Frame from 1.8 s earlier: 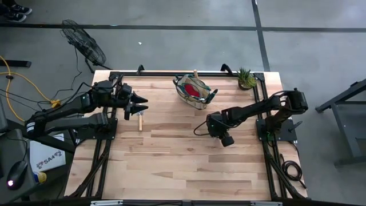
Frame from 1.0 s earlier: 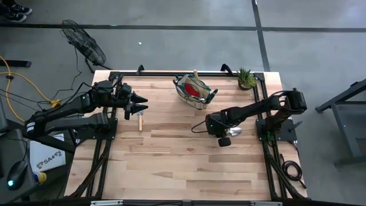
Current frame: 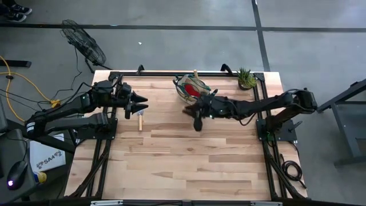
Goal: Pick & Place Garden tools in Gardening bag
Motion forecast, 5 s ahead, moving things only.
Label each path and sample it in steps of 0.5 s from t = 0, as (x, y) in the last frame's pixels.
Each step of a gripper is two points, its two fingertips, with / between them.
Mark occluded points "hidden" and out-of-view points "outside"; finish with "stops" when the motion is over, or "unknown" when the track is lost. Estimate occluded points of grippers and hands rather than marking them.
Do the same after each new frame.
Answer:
wide trowel with wooden handle: (200, 112) (203, 100) (192, 95) (192, 90) (192, 89) (193, 85) (194, 84) (194, 85) (194, 87) stops
robot's right gripper: (183, 112)/(183, 110) (195, 92)/(197, 91) (187, 87)/(189, 87) (190, 82)/(192, 82) (190, 82)/(192, 81) (192, 77)/(195, 77) (194, 75)/(196, 75) (192, 78)/(194, 77) (193, 80)/(195, 80) stops

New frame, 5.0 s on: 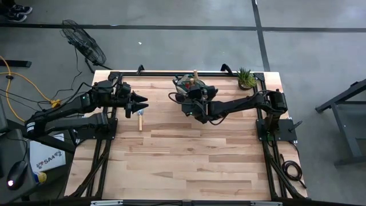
wide trowel with wooden handle: (193, 88) (193, 88) (192, 89) (191, 91) (191, 93) (190, 96) (190, 97) hidden (190, 97) stops
robot's left gripper: (148, 100)/(148, 105) (148, 100)/(148, 105) (148, 100)/(148, 105) (148, 100)/(148, 105) (148, 100)/(148, 105) (148, 100)/(148, 105) (148, 99)/(148, 105) (147, 99)/(149, 104) (147, 97)/(148, 102) (144, 104)/(146, 109) (140, 111)/(143, 114)
robot's right gripper: (191, 81)/(194, 81) (191, 81)/(194, 80) (189, 82)/(193, 81) (188, 84)/(192, 83) (189, 82)/(197, 81) (189, 77)/(193, 75) (188, 80)/(188, 80) (188, 87)/(188, 87) (207, 89)/(208, 89) (219, 91)/(219, 91) (223, 90)/(223, 90)

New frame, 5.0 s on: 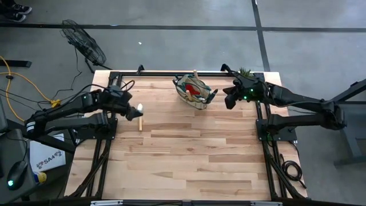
robot's left gripper: (140, 111)/(143, 114) (129, 123)/(135, 121) (134, 125)/(141, 123) (135, 126)/(142, 124) (136, 123)/(142, 123) (134, 130)/(141, 129) (128, 130)/(135, 129) (133, 124)/(141, 123) (138, 128)/(146, 127) (136, 128)/(142, 128) (137, 129)/(139, 129)
robot's right gripper: (223, 90)/(223, 90) (227, 86)/(227, 86) (228, 83)/(228, 83) (228, 83)/(228, 83) (227, 82)/(227, 82) (228, 83)/(228, 83) (228, 84)/(229, 83) (229, 83)/(232, 80) stops

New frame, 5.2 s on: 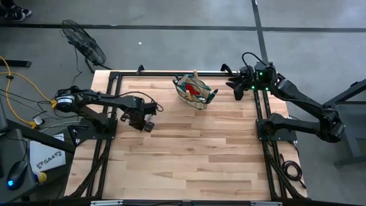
narrow trowel with wooden handle: (146, 119) (161, 94) (170, 86) (179, 82) (185, 84) (188, 86) (189, 89) (190, 90) (190, 91) (191, 89) (190, 85)
robot's left gripper: (138, 129)/(140, 130) (147, 105)/(148, 106) (153, 89)/(155, 91) (165, 91)/(166, 93) (172, 94)/(172, 96) (177, 100)/(178, 102) (177, 99)/(178, 100) (177, 100)/(178, 101) (177, 100)/(178, 101) (179, 95)/(181, 100) (172, 78)/(175, 85)
robot's right gripper: (226, 83)/(228, 80) (218, 85)/(219, 81) (206, 85)/(207, 80) (193, 85)/(193, 79) (196, 84)/(195, 74) (196, 83)/(194, 75) (194, 84)/(193, 81) (195, 82)/(195, 81) (197, 84)/(197, 84) (198, 84)/(198, 84) (203, 88)/(203, 88)

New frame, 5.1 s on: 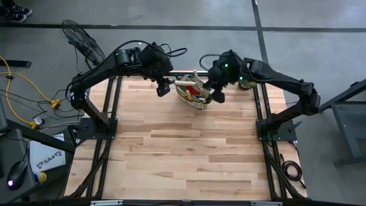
narrow trowel with wooden handle: (189, 84) (196, 64) (197, 64) (201, 78) (200, 85) (199, 90) (197, 88) (196, 87) (196, 86) (196, 87) (197, 83)
robot's left gripper: (171, 75)/(173, 83) (166, 71)/(170, 78) (180, 72)/(182, 79) (192, 68)/(190, 76) (193, 80)/(189, 88) (195, 80)/(191, 89) (197, 83)/(192, 93) (198, 83)/(195, 90) (197, 84)/(196, 87) (198, 85)/(197, 88) (197, 75)/(197, 77)
robot's right gripper: (203, 87)/(203, 87) (207, 71)/(207, 71) (203, 74)/(203, 74) (208, 85)/(208, 85) (205, 94)/(204, 94) (203, 97)/(203, 97) (202, 96)/(202, 96) (202, 96)/(202, 96) (202, 96)/(202, 96) (204, 98)/(202, 97) (210, 90)/(205, 88)

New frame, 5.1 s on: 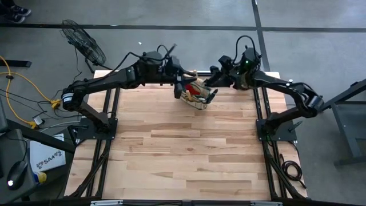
narrow trowel with wooden handle: (197, 82) (200, 79) (203, 77) (202, 80) (199, 85) (187, 86) (175, 86) (172, 86) (173, 87) stops
robot's left gripper: (196, 74)/(196, 76) (193, 74)/(194, 76) (193, 73)/(194, 75) (193, 77)/(194, 79) (192, 81)/(192, 83) (181, 82)/(182, 84) (168, 86)/(169, 86) (168, 88)/(170, 88) (169, 88)/(171, 89) (173, 87)/(174, 88) (171, 84)/(173, 84)
robot's right gripper: (211, 88)/(206, 85) (213, 82)/(208, 80) (214, 82)/(209, 80) (214, 83)/(209, 80) (213, 83)/(209, 80) (215, 76)/(212, 74) stops

